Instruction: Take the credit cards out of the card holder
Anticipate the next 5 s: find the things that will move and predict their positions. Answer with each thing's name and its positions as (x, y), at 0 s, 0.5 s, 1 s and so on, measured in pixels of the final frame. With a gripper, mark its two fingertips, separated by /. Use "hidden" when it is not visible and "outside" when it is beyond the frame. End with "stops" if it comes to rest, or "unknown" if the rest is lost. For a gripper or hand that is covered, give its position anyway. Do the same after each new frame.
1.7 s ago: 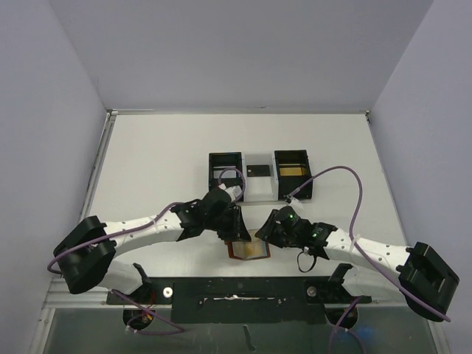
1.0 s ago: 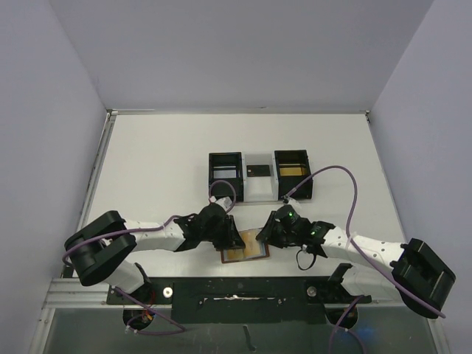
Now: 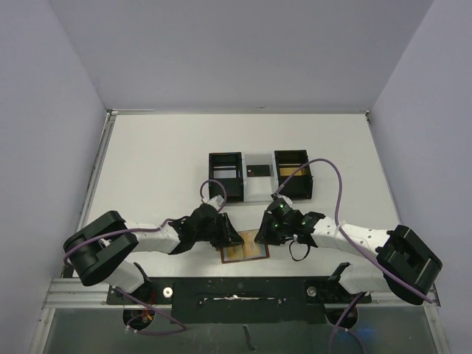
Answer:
gold credit card: (233, 247) (232, 247) (232, 247) (231, 246) (231, 244) (231, 243) (231, 243) (231, 241) (228, 230) (227, 217) (228, 204)
robot's left gripper: (240, 242)/(243, 241) (242, 243)/(244, 242) (241, 243)/(242, 242) (241, 243)/(241, 243) (234, 242)/(234, 242) (231, 241)/(231, 241) (232, 240)/(233, 240) (233, 241)/(233, 241) (227, 228)/(227, 228) (224, 219)/(224, 219) (227, 203)/(227, 203)
robot's right gripper: (255, 240)/(258, 241) (253, 241)/(255, 241) (252, 240)/(254, 241) (250, 240)/(252, 241) (249, 239)/(251, 240) (246, 235)/(249, 236) (239, 238)/(243, 238) (238, 238)/(241, 239) (244, 222)/(254, 223) (255, 206)/(274, 210) (249, 197)/(262, 199)

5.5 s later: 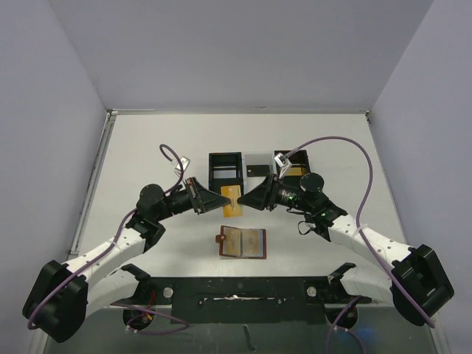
gold credit card: (232, 201) (232, 202) (241, 199) (292, 166) (288, 170) (288, 172) hidden hidden hidden hidden hidden
robot's left gripper: (230, 200)/(230, 200) (231, 201)/(231, 201) (227, 203)/(230, 202) (207, 203)/(217, 201) (201, 203)/(213, 202) stops
robot's right gripper: (238, 199)/(241, 198) (234, 200)/(234, 199) (241, 198)/(241, 198) (292, 164)/(292, 164) (298, 170)/(298, 170) (293, 164)/(293, 164) (288, 166)/(288, 166) (286, 166)/(286, 164) (286, 170)/(286, 168) (287, 173)/(288, 168) (287, 172)/(289, 165)

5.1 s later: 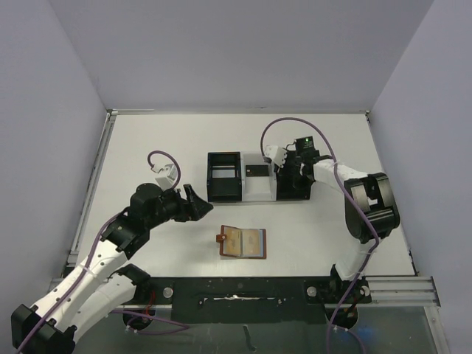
robot's left gripper: (198, 205)/(212, 206) (196, 203)/(210, 203) (192, 189)/(207, 190) (218, 210)/(225, 211) (232, 233)/(237, 234) (230, 240)/(235, 241) (227, 241)/(231, 242) (223, 244)/(227, 244) (220, 239)/(228, 240) (218, 241)/(226, 242) (220, 244)/(222, 245)
robot's right gripper: (287, 171)/(290, 164) (290, 142)/(305, 129) (301, 157)/(319, 161) (255, 202)/(265, 209) (245, 225)/(252, 229) (242, 230)/(248, 233) (239, 232)/(243, 234) (236, 234)/(240, 235) (233, 235)/(237, 236) stops

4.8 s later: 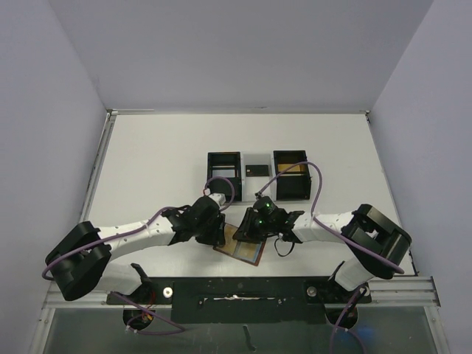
brown leather card holder: (240, 244) (243, 243) (246, 243) (247, 243) (247, 240) (248, 237) stops
robot's left gripper: (218, 241)/(224, 243) (221, 245)/(223, 245) (225, 245)/(226, 245) (226, 245)/(227, 245) (226, 246)/(226, 246) (226, 248)/(226, 248) (226, 248)/(226, 248) (223, 245)/(227, 246) (231, 233)/(237, 234) (229, 241)/(232, 242) (230, 242)/(231, 242)
robot's right gripper: (234, 238)/(237, 239) (234, 236)/(238, 237) (238, 238)/(242, 240) (240, 240)/(244, 242) (239, 237)/(241, 238) (241, 235)/(241, 235) (245, 232)/(245, 232) (245, 233)/(245, 234) (244, 234)/(247, 235) (242, 235)/(245, 236) (239, 236)/(243, 236)

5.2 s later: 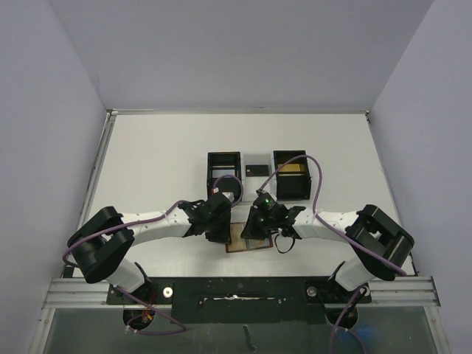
gold credit card: (237, 237) (238, 237) (239, 237) (241, 236) (244, 236) stops
robot's left gripper: (230, 243)/(231, 243) (230, 242)/(230, 242) (231, 242)/(231, 242) (231, 242)/(231, 242) (231, 242)/(231, 242) (231, 242)/(231, 242) (239, 232)/(246, 233) (243, 240)/(243, 240) stops
robot's right gripper: (241, 236)/(242, 236) (244, 234)/(244, 234) (245, 236)/(248, 237) (244, 237)/(244, 237) (250, 234)/(250, 234) stops

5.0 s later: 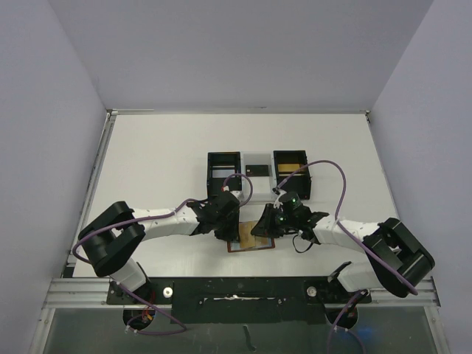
gold credit card: (247, 235) (247, 235) (248, 235) (250, 235) (263, 224) (276, 216) (286, 212) (287, 197) (287, 181) (286, 169) hidden
robot's left gripper: (240, 241)/(240, 241) (240, 241)/(240, 241) (241, 240)/(241, 240) (241, 241)/(241, 241) (237, 240)/(237, 240) (258, 227)/(261, 228) (244, 238)/(245, 238) (242, 227)/(246, 228) (224, 218)/(231, 218) (213, 216)/(225, 215) (209, 212)/(223, 211)
robot's right gripper: (251, 233)/(252, 233) (248, 233)/(248, 233) (251, 232)/(252, 232) (249, 233)/(249, 233) (263, 223)/(263, 223) (278, 213)/(278, 213) (286, 213)/(286, 213) (306, 178)/(306, 178) (305, 161)/(305, 161) (289, 163)/(289, 163) (291, 163)/(291, 163)

